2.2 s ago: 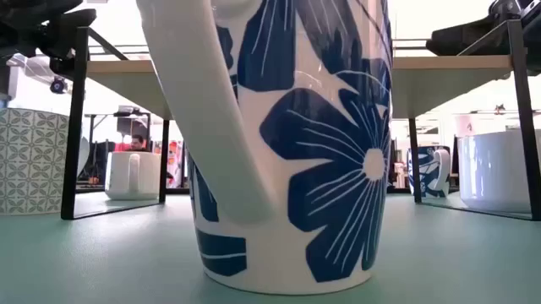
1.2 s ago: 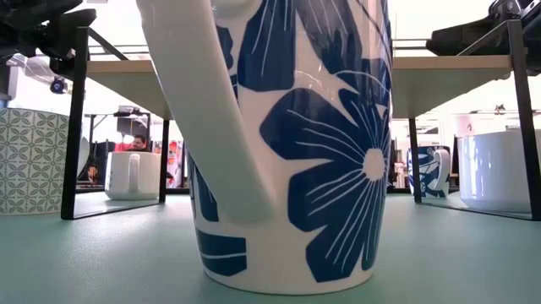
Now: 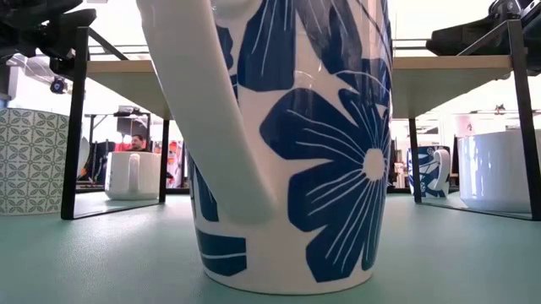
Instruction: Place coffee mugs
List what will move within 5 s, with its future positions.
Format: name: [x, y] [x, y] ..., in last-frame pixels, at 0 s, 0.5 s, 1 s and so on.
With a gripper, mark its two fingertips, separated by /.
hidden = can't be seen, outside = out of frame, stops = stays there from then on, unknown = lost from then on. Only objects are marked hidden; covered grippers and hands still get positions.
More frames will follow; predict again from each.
blue and white patterned mug: [429, 171] [429, 171] [429, 171] [429, 171] [429, 171] [429, 171] [429, 171] [429, 171] [429, 171] [432, 171] [426, 156]
right gripper: [426, 42]/[429, 49] [426, 42]/[429, 49] [426, 42]/[429, 49] [426, 41]/[429, 48] [425, 48]/[429, 54] [423, 57]/[428, 61] [426, 79]/[435, 82] [422, 109]/[434, 112] [418, 137]/[429, 138] [416, 151]/[426, 151] [410, 140]/[416, 139]

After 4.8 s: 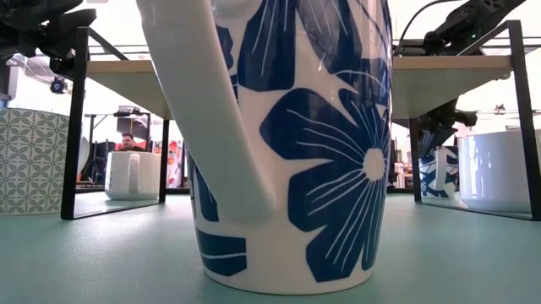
blue and white patterned mug: [438, 171] [409, 132] [389, 97] [369, 63] [374, 52] [380, 43] [381, 42] [381, 42] [385, 45] [381, 47] [382, 49]
right gripper: [418, 157]/[424, 156] [397, 113]/[402, 113] [375, 79]/[380, 79] [353, 44]/[358, 44] [362, 37]/[367, 37] [369, 30]/[374, 30] [370, 28]/[375, 28] [370, 28]/[375, 28] [374, 31]/[379, 31] [380, 37]/[387, 37] [379, 49]/[393, 53]

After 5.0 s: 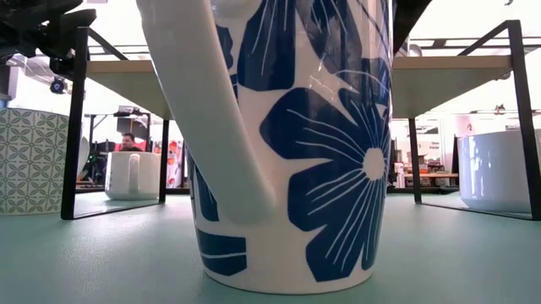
white "love ya, mean it" mug: [504, 171] [504, 171] [504, 171] [504, 171] [504, 171] [504, 171] [504, 171] [504, 171] [518, 169] [539, 126] hidden
right gripper: [379, 49]/[393, 53] [377, 31]/[394, 34] [376, 13]/[395, 14] outside outside [538, 84]/[539, 80] [539, 105]/[539, 101] [539, 139]/[539, 137] [539, 145]/[539, 145] [539, 95]/[539, 95] outside

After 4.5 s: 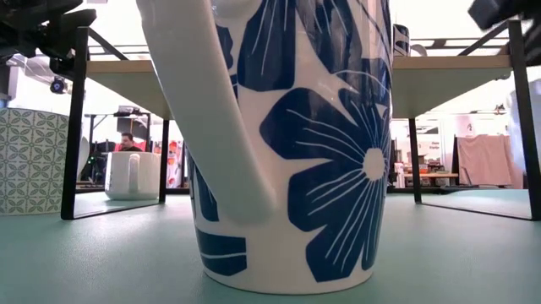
white "love ya, mean it" mug: [539, 126] hidden hidden hidden [432, 3] [431, 10] [425, 13] [426, 14] [433, 15] [438, 15] [439, 13]

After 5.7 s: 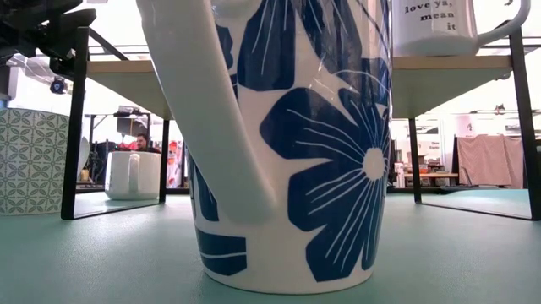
white "love ya, mean it" mug: [433, 14] [427, 16] [422, 17] [417, 19] stops
left gripper: [96, 11]/[93, 19] [96, 11]/[93, 19] [96, 11]/[93, 19] [96, 11]/[93, 19] [96, 11]/[93, 19] [96, 11]/[93, 19] [96, 11]/[93, 19] [97, 4]/[96, 11] [104, 5]/[104, 14] [111, 18]/[112, 27] [115, 38]/[114, 45]

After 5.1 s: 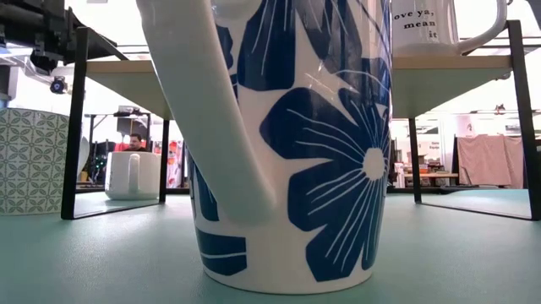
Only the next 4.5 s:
white "let the future begin" mug: [134, 176] [134, 176] [134, 176] [134, 176] [134, 176] [130, 175] [121, 174] [129, 151] hidden hidden
left gripper: [116, 42]/[114, 48] [114, 25]/[112, 33] [119, 22]/[117, 31] [133, 42]/[130, 50] [131, 100]/[126, 104] [128, 140]/[123, 141] [124, 152]/[120, 151] [134, 137]/[131, 134] [175, 76]/[171, 74] outside

